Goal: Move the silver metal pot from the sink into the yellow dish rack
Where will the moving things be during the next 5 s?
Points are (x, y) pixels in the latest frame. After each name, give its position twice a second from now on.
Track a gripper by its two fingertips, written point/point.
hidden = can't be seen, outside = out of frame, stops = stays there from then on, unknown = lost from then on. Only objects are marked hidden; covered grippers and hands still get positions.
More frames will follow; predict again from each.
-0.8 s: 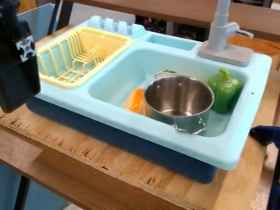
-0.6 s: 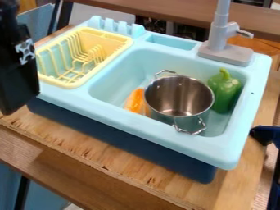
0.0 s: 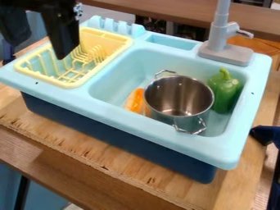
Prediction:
silver metal pot: (178, 104) (178, 104) (178, 104) (178, 104) (178, 104) (178, 105) (175, 103) (123, 66) (75, 40) (57, 41) (53, 41)
black robot gripper: (15, 45)/(60, 58) (53, 52)/(100, 55) (82, 68)/(126, 67) (111, 83)/(153, 80) (122, 92)/(160, 89) (135, 102)/(154, 100) (139, 103)/(147, 102) (81, 63)/(90, 61) (30, 38)/(39, 34) (15, 42)/(23, 37) (16, 45)/(23, 39)

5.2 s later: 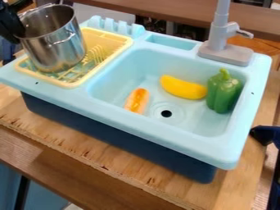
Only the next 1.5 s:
silver metal pot: (51, 38) (57, 50) (62, 58) (65, 61)
black robot gripper: (15, 43)/(23, 37) (22, 54)/(31, 48) (20, 50)/(37, 44) (6, 24)/(41, 14)

